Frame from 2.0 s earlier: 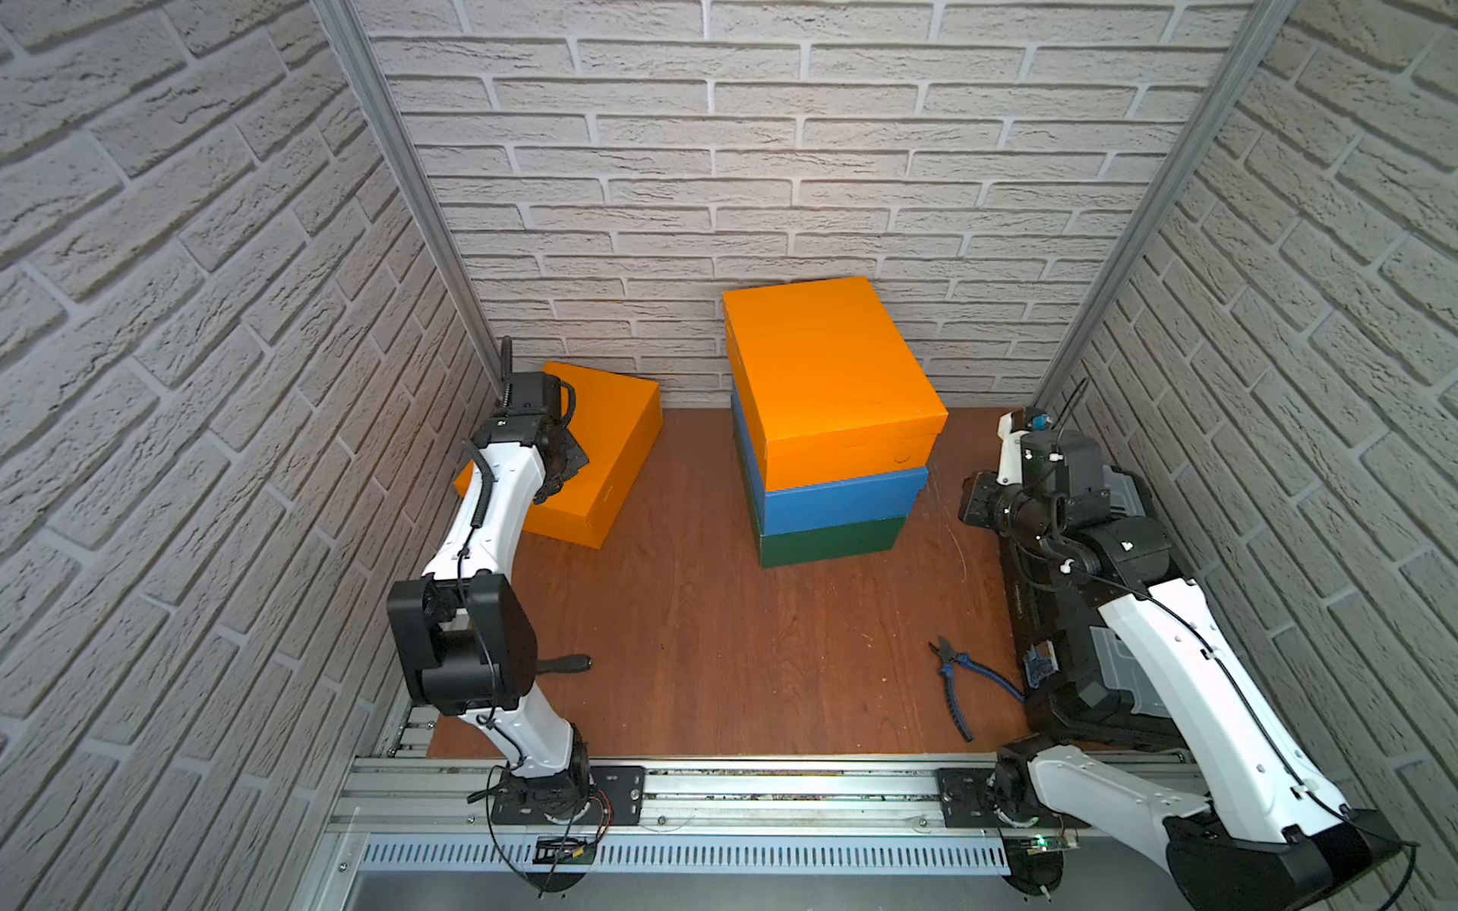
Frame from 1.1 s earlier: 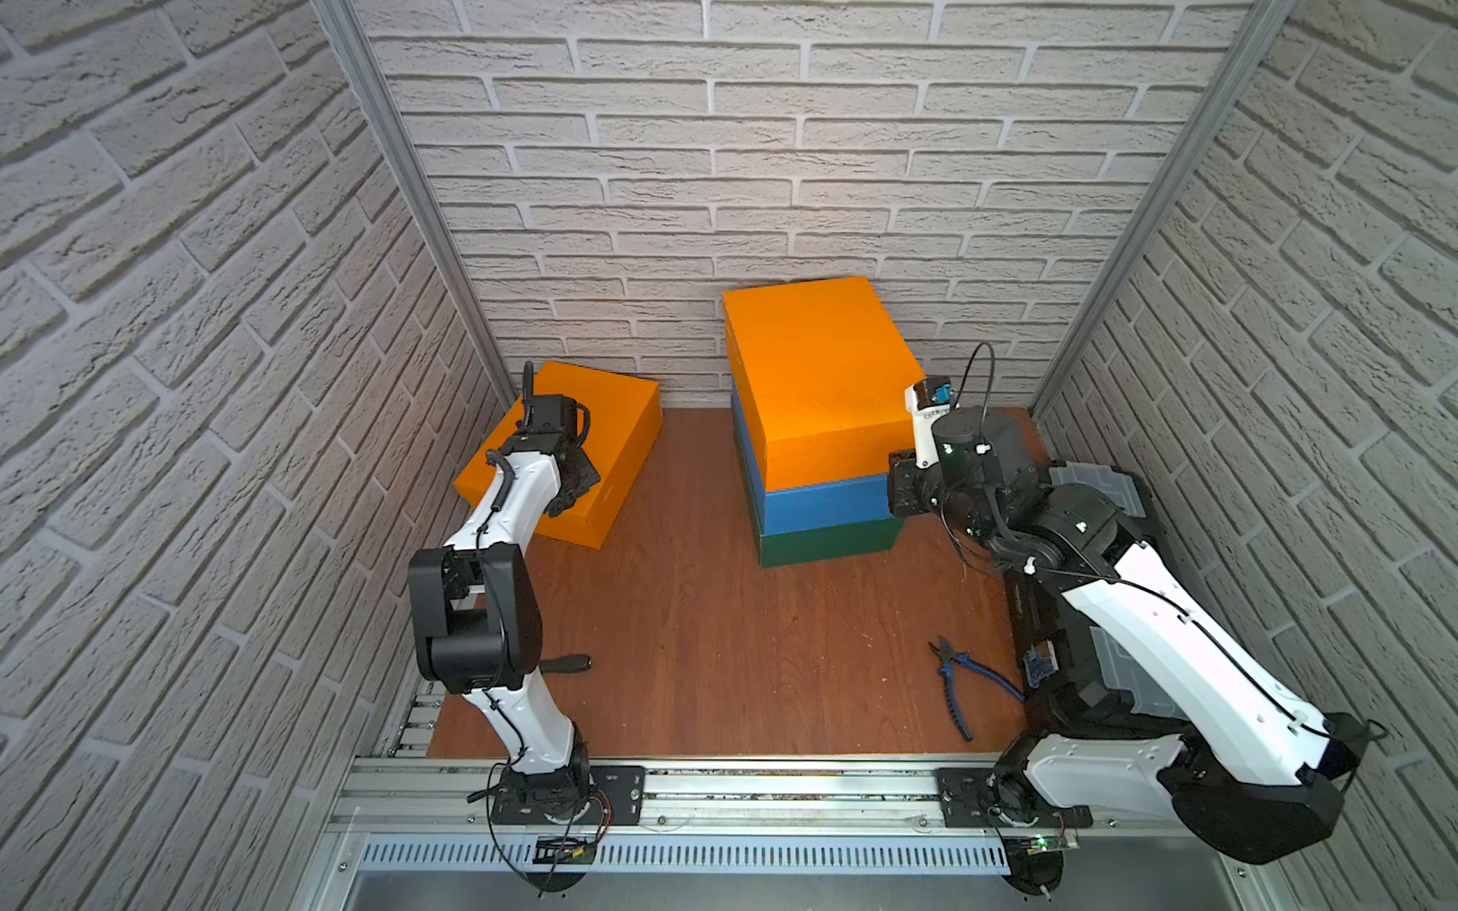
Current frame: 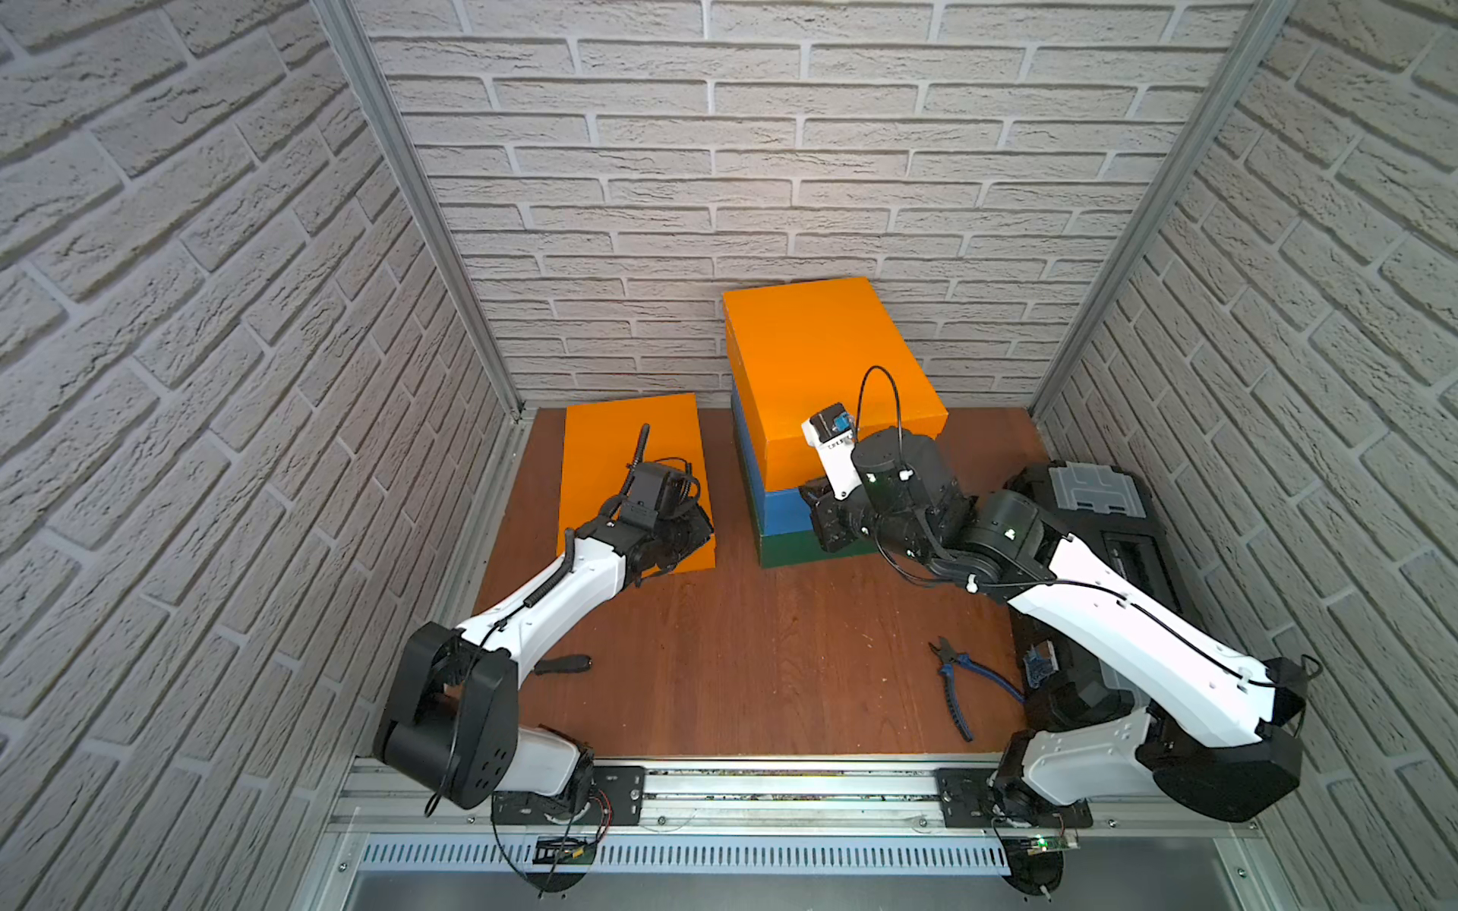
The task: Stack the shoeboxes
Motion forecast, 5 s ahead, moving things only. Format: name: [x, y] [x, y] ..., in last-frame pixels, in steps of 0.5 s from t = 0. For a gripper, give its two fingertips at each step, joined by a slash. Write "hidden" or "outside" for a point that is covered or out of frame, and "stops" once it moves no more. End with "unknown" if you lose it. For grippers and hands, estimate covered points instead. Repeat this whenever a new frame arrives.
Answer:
orange shoebox: [636, 485] [636, 485] [636, 485] [636, 485] [635, 485] [633, 480] [633, 479] [628, 475] [614, 462] [603, 451] [600, 414]
robot's left gripper: [702, 534]/[708, 529] [678, 554]/[689, 547] [554, 545]/[591, 498] [544, 533]/[578, 489] [563, 533]/[592, 493] [569, 523]/[593, 484] [572, 517]/[590, 485] [567, 515]/[584, 484] [552, 496]/[569, 465] [536, 486]/[555, 455] [530, 454]/[553, 423]
robot's right gripper: [802, 490]/[808, 487] [765, 549]/[775, 542] [657, 560]/[700, 529] [666, 520]/[714, 503] [661, 508]/[712, 502] [652, 497]/[700, 501] [658, 493]/[694, 497] [657, 483]/[687, 487] [651, 468]/[679, 471] [645, 457]/[671, 459] [650, 427]/[676, 427]

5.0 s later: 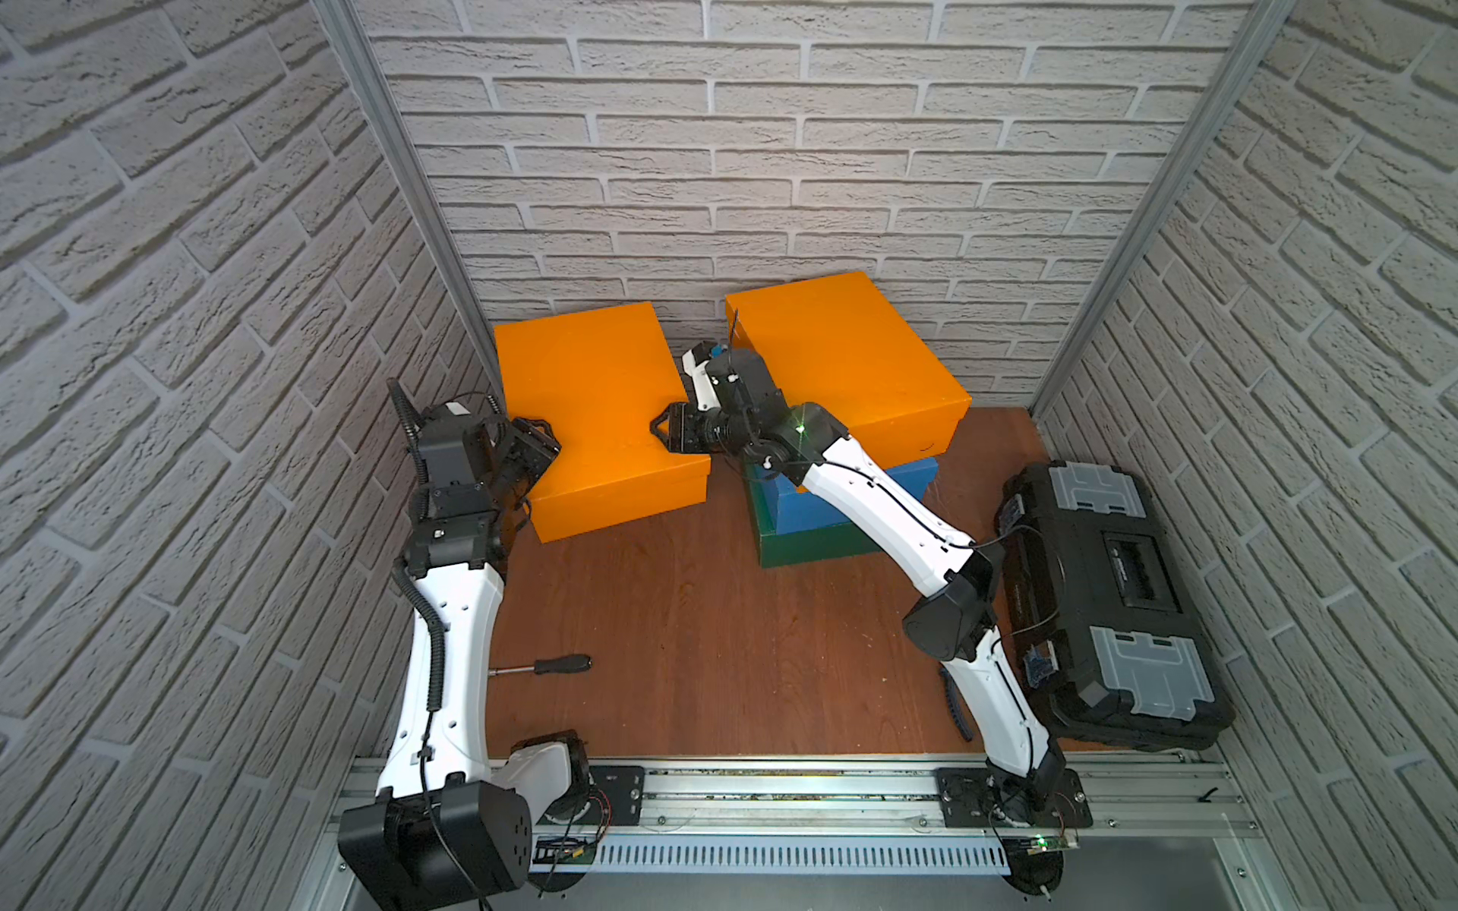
orange shoebox: [599, 417] [608, 371] [622, 317] [677, 262] [734, 255] [777, 269] [811, 282] [806, 305] [813, 303] [825, 303] [839, 304]
robot's left gripper: [529, 455]/[552, 424] [537, 429]/[563, 400] [545, 385]/[573, 358] [586, 337]/[616, 314] [658, 293]/[686, 274] [706, 281]/[730, 264] [707, 258]/[736, 238] [719, 244]/[745, 224] [734, 265]/[758, 245] [742, 274]/[762, 253] [738, 282]/[760, 261]
robot's right gripper: [649, 430]/[674, 430] [666, 398]/[692, 395] [690, 364]/[716, 359] [742, 334]/[767, 331] [801, 302]/[821, 303] [844, 315]/[858, 320] [857, 322]/[864, 328] [861, 322]/[878, 338] [879, 310]/[900, 331] [891, 304]/[912, 325] [926, 304]/[947, 328]

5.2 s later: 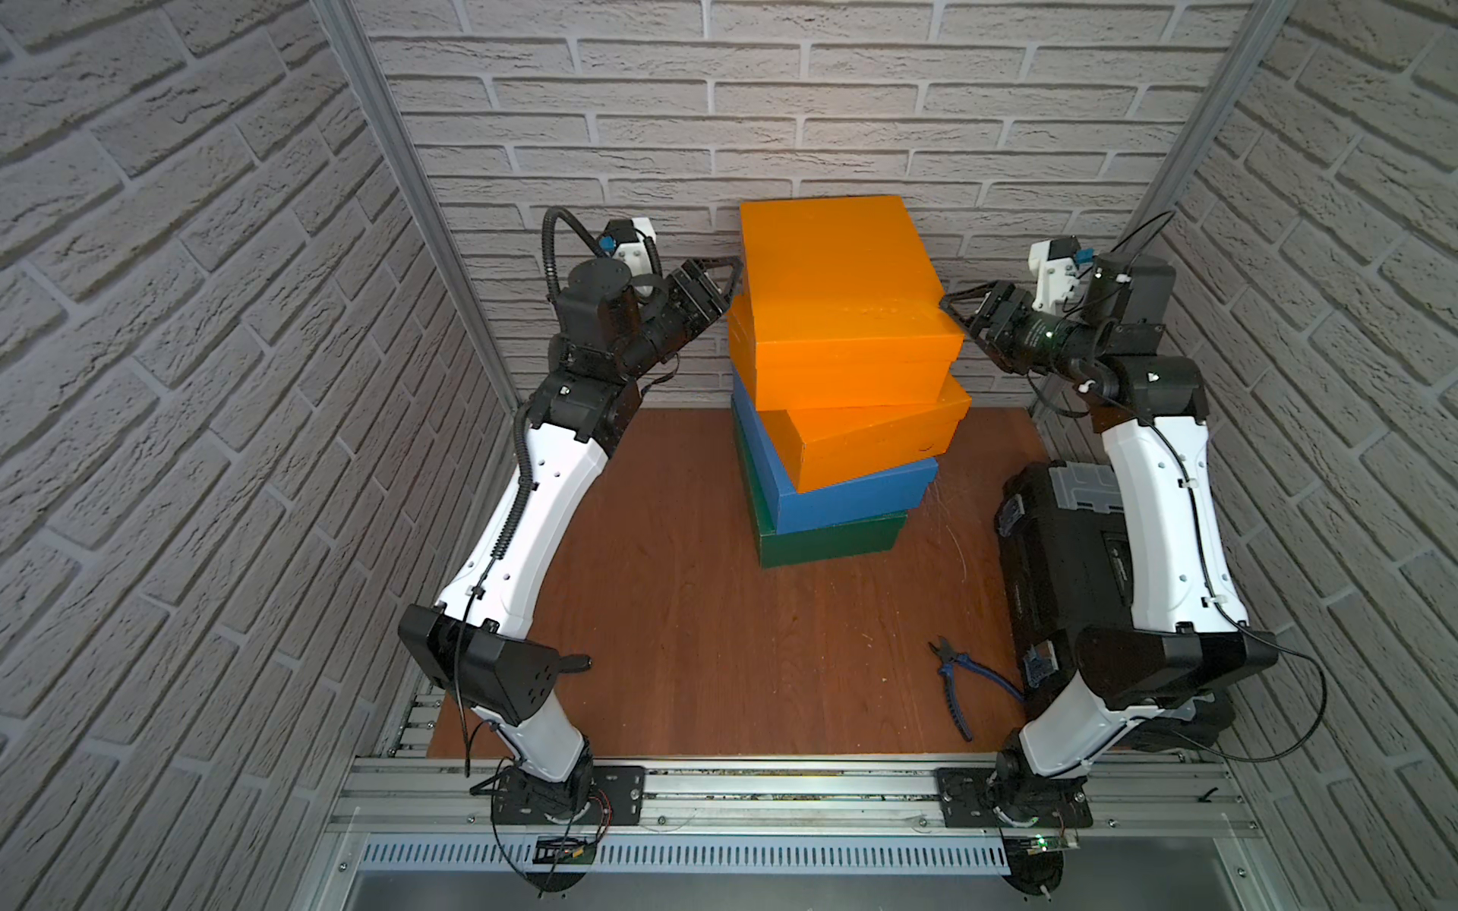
orange shoebox: [845, 305] [845, 305] [845, 305] [845, 305] [845, 305] [834, 304] [810, 305] [797, 314] [795, 323] [787, 323] [777, 328]
orange shoebox: [843, 380] [843, 380] [843, 380] [843, 380] [843, 380] [836, 379] [819, 380] [806, 388] [802, 399] [794, 399] [785, 403]
blue shoebox: [829, 437] [829, 437] [829, 437] [829, 437] [829, 437] [823, 436] [806, 438] [792, 447] [786, 458] [779, 458] [772, 462]
green shoebox: [816, 483] [816, 483] [816, 483] [816, 483] [816, 483] [808, 481] [791, 480] [780, 488] [777, 499] stops
robot's left gripper: [716, 283]/[737, 261] [654, 322]/[673, 301] [658, 384]/[671, 365] [672, 420]/[684, 402] [694, 461]/[703, 444] [713, 491]/[723, 471] [715, 497]/[724, 475] [698, 522]/[706, 499] [678, 486]/[685, 465] [692, 483]/[699, 462] [694, 515]/[701, 494]
robot's right gripper: [948, 301]/[969, 325] [1009, 362]/[1009, 362] [989, 440]/[989, 440] [953, 503]/[953, 504] [924, 525]/[924, 525] [893, 519]/[893, 519] [849, 522]/[849, 522] [834, 538]/[835, 538] [853, 508]/[853, 508] [845, 486]/[846, 486] [832, 505]/[832, 505]

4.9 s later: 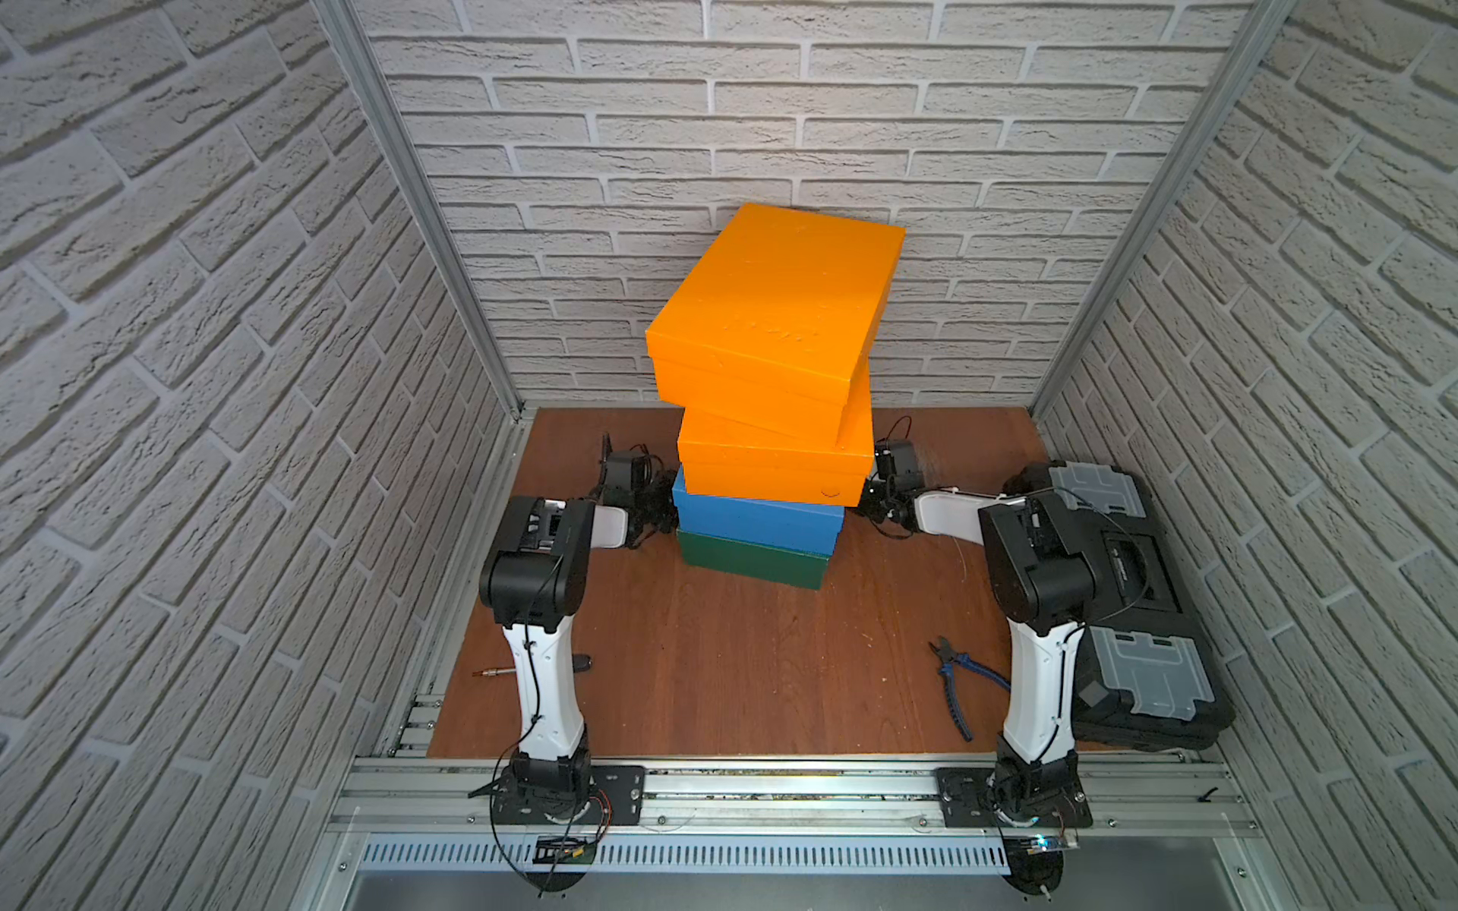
orange shoebox: [777, 323] [779, 340] [790, 350] [790, 351] [784, 350] [772, 346] [770, 344] [773, 345] [792, 351] stops
orange shoebox: [784, 399] [788, 416] [799, 430] [798, 430] [792, 428] [784, 421] [784, 421] [786, 422] [803, 426] stops
blue shoebox: [770, 458] [776, 475] [785, 489] [784, 490] [777, 487] [770, 478] [770, 478] [772, 479] [786, 481] stops
green shoebox: [765, 499] [772, 518] [781, 530] [780, 531] [774, 528] [765, 522] [765, 522] [768, 522] [784, 524] stops
robot's left gripper: [698, 505]/[705, 484] [695, 534]/[704, 513] [698, 551]/[708, 529] [683, 526]/[695, 506] [680, 528]/[693, 508] [681, 528]/[693, 507] [674, 530]/[687, 510] [671, 570]/[677, 561] [691, 580]/[698, 571] [675, 537]/[684, 528] [692, 548]/[701, 540]
robot's right gripper: [835, 493]/[835, 493] [835, 525]/[836, 525] [849, 541]/[849, 541] [875, 513]/[875, 513] [837, 517]/[837, 518] [835, 496]/[835, 496] [841, 498]/[841, 498] [862, 529]/[862, 529] [875, 537]/[875, 537] [886, 539]/[887, 539] [872, 547]/[872, 547]

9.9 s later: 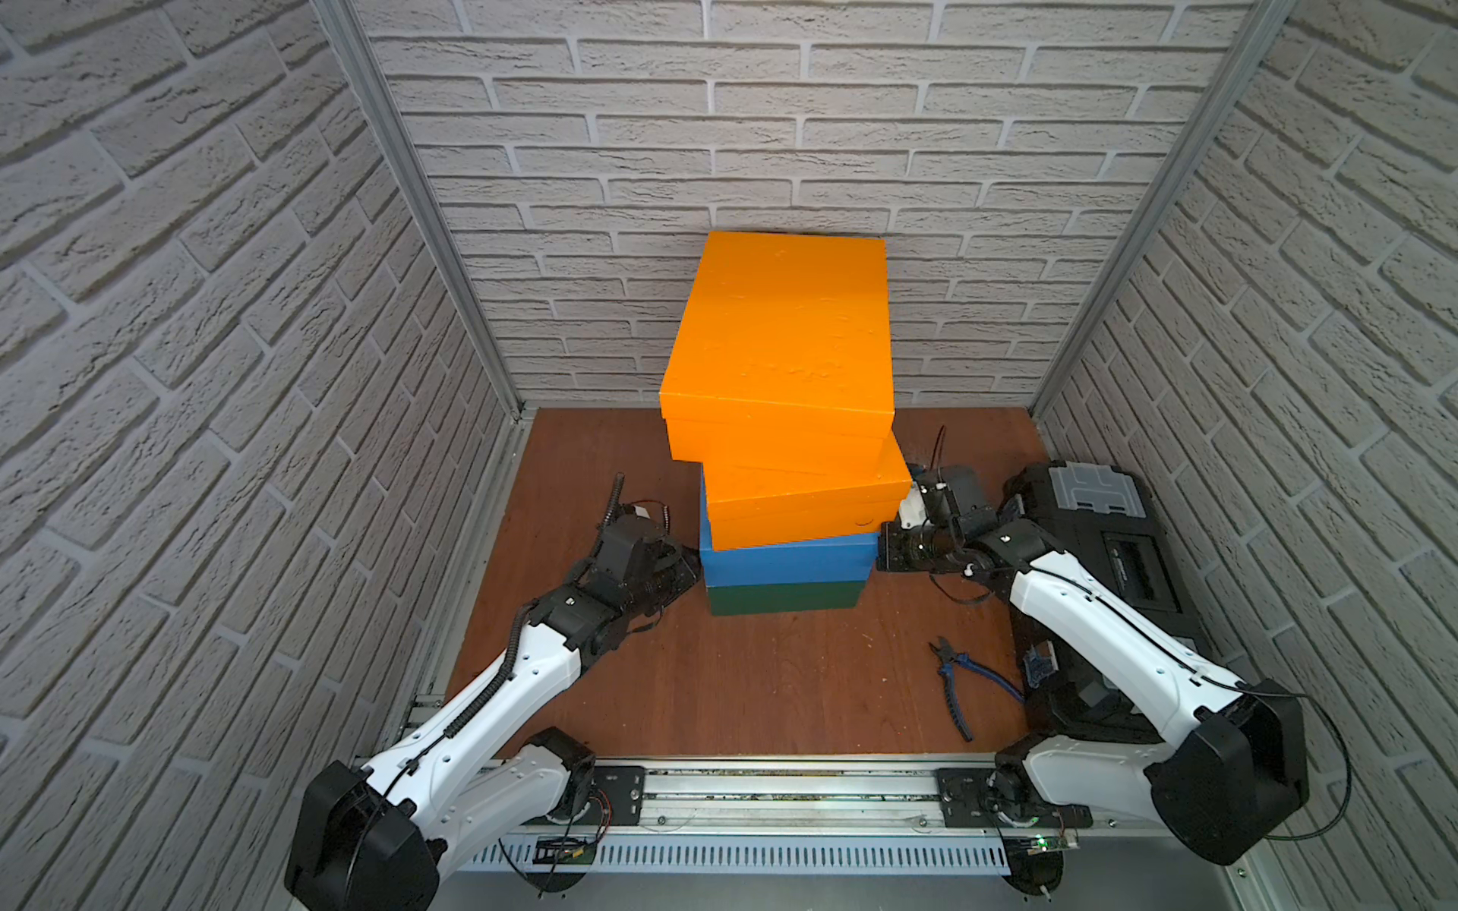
robot's left gripper: [692, 566]/[703, 557] [693, 566]/[704, 557] [685, 570]/[697, 561] [665, 511]/[677, 501] [688, 497]/[700, 487] [686, 496]/[699, 486] [643, 483]/[658, 472] [610, 417]/[625, 401] [646, 399]/[660, 384] [659, 399]/[674, 385] [664, 407]/[680, 394]
robot's right gripper: [868, 547]/[868, 547] [869, 545]/[870, 545] [878, 539]/[878, 539] [904, 505]/[905, 505] [888, 506]/[890, 506] [891, 514]/[892, 514] [910, 484]/[912, 484] [892, 433]/[894, 433] [876, 414]/[878, 414] stops

